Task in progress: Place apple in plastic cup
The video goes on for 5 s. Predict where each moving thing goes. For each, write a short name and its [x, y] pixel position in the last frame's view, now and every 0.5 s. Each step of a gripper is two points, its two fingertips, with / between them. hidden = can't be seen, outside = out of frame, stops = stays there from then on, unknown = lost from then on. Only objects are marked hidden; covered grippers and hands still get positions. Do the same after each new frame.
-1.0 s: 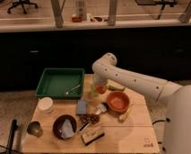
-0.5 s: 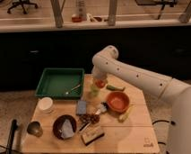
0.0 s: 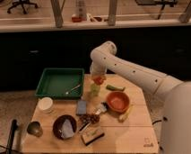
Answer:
red apple: [99, 80] [97, 79] [96, 80] [96, 80] [94, 81] [94, 82] [95, 87] stops
robot's right gripper: [94, 80]/[92, 80] [91, 80]/[90, 80] [91, 81]/[90, 81] [93, 81]/[87, 82] [98, 81]/[82, 82] [100, 81]/[81, 82] [100, 81]/[81, 82] [100, 80]/[82, 82] stops

